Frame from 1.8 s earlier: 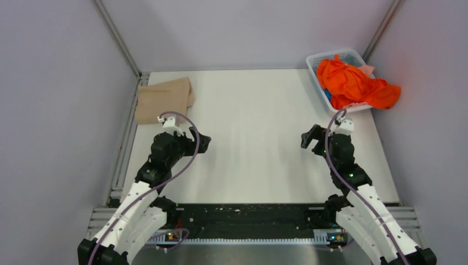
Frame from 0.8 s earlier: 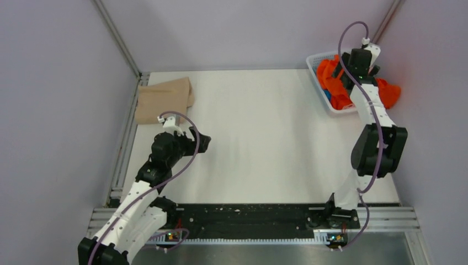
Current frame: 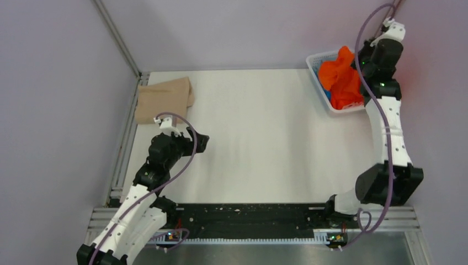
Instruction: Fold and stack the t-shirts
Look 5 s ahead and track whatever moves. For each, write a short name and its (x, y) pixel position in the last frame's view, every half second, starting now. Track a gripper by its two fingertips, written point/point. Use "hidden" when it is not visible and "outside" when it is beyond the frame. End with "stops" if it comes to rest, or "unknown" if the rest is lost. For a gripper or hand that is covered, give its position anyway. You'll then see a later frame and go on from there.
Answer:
orange t-shirt: (345, 78) (305, 91) (265, 130) (258, 139) (259, 138) (261, 137) (258, 134) (254, 124) (248, 86) (251, 100) (255, 125)
robot's left gripper: (190, 139)/(207, 136) (188, 138)/(205, 134) (186, 138)/(204, 133) (198, 148)/(214, 143) (221, 152)/(232, 149) (235, 146)/(236, 146) (231, 144)/(231, 144) (200, 122)/(200, 122) (180, 54)/(180, 54) (174, 54)/(174, 54) (191, 148)/(195, 145)
robot's right gripper: (356, 54)/(357, 54) (324, 30)/(324, 30) (279, 93)/(280, 93) (284, 125)/(304, 126) (253, 167)/(272, 161) (257, 172)/(274, 169) (268, 166)/(268, 166) (314, 129)/(314, 129) (327, 62)/(327, 62) (334, 52)/(334, 52) (322, 134)/(327, 135)

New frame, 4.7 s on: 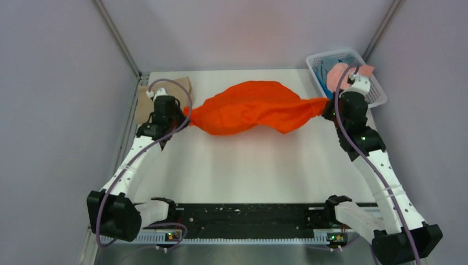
orange t-shirt: (252, 108) (256, 133) (256, 133) (253, 132) (246, 141) (242, 150) (242, 149) (247, 143) stops
robot's left gripper: (187, 118)/(187, 118) (187, 152)/(204, 142) (215, 122)/(234, 118) (217, 136)/(235, 132) (254, 178)/(270, 180) (236, 170)/(255, 173) (207, 144)/(225, 138) (204, 136)/(221, 128) (204, 136)/(220, 128) (203, 139)/(219, 131) (202, 140)/(218, 132)
robot's right gripper: (328, 102)/(328, 102) (321, 140)/(337, 145) (282, 142)/(302, 144) (274, 142)/(293, 145) (252, 109)/(269, 108) (256, 109)/(275, 106) (261, 123)/(279, 122) (287, 113)/(305, 119) (288, 120)/(307, 124) (287, 157)/(306, 162) (303, 157)/(320, 168)

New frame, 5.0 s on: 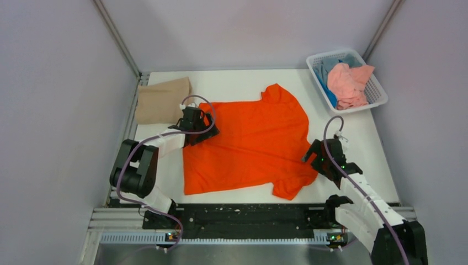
orange t-shirt: (250, 144) (249, 145) (249, 145) (250, 141) (252, 133) (252, 132) (252, 132) (252, 132) (252, 132) (251, 131) (248, 128)
robot's left gripper: (202, 140)/(218, 132) (202, 143)/(218, 135) (205, 127)/(222, 120) (206, 126)/(223, 119) (207, 112)/(223, 106) (208, 131)/(227, 125) (185, 188)/(203, 178) (183, 187)/(198, 177) (197, 176)/(197, 176) (194, 167)/(194, 167) (193, 163)/(193, 163)
robot's right gripper: (304, 157)/(322, 169) (302, 143)/(319, 152) (293, 114)/(311, 119) (299, 112)/(301, 112) (290, 91)/(305, 91) (282, 124)/(302, 122) (272, 179)/(291, 174) (280, 180)/(299, 178) (286, 174)/(306, 176) (289, 181)/(295, 181) (283, 159)/(285, 159)

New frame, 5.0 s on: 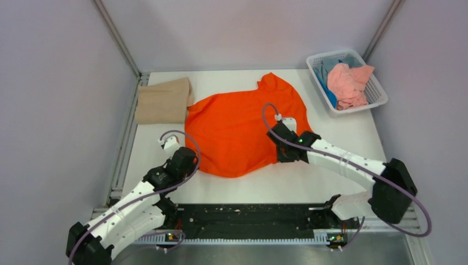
orange t-shirt: (248, 127) (246, 127) (246, 127) (246, 127) (251, 129) (248, 137) (249, 133) (250, 127) stops
robot's left gripper: (193, 163)/(193, 163) (195, 163)/(195, 163) (194, 163)/(194, 163) (193, 163)/(193, 163) (190, 168)/(190, 168) (185, 175)/(185, 175) (186, 169)/(186, 169) (181, 157)/(181, 157) (183, 152)/(183, 152) (171, 153)/(186, 138) (198, 145)/(213, 134)
robot's right gripper: (282, 157)/(283, 157) (267, 133)/(281, 130) (272, 149)/(284, 143) (278, 145)/(279, 145) (296, 169)/(296, 169) (303, 193)/(303, 193) (294, 159)/(294, 159) (295, 126)/(295, 126) (290, 113)/(290, 113) (276, 108)/(295, 102) (265, 131)/(284, 128)

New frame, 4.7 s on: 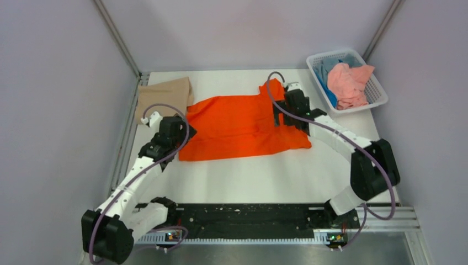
orange t-shirt: (246, 125) (247, 125) (253, 148) (254, 159) stops
robot's left gripper: (178, 144)/(193, 129) (206, 145)/(221, 134) (210, 166)/(226, 157) (197, 167)/(214, 157) (201, 139)/(216, 128) (202, 124)/(216, 114) (193, 124)/(208, 116) (199, 125)/(206, 122) (203, 127)/(203, 127) (195, 114)/(195, 114) (196, 119)/(196, 119)
robot's right gripper: (278, 119)/(298, 116) (262, 130)/(280, 128) (275, 156)/(293, 158) (281, 160)/(300, 162) (282, 151)/(302, 151) (285, 150)/(307, 150) (287, 151)/(308, 151) (287, 152)/(309, 152) (287, 151)/(309, 152) (287, 152)/(309, 152) (288, 115)/(309, 117)

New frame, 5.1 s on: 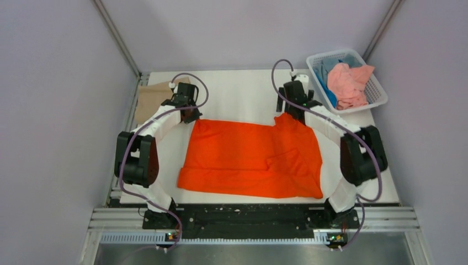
orange t-shirt: (252, 159) (252, 159) (252, 160) (251, 167) (251, 169) (251, 170) (251, 171) (250, 169) (249, 156) (251, 139) (255, 135)
robot's left gripper: (196, 118)/(196, 118) (196, 118)/(196, 118) (195, 124)/(195, 124) (195, 145)/(195, 145) (189, 139)/(189, 139) (180, 156)/(192, 149) (185, 146)/(202, 136) (195, 157)/(212, 147) (208, 163)/(225, 155) (243, 173)/(260, 169) (244, 190)/(262, 195)
robot's right gripper: (283, 106)/(303, 108) (284, 113)/(296, 113) (295, 114)/(296, 114) (302, 135)/(302, 135) (301, 142)/(301, 142) (292, 160)/(301, 162) (284, 153)/(302, 155) (273, 162)/(290, 167) (259, 127)/(274, 133) (233, 102)/(246, 104) (234, 95)/(248, 97)

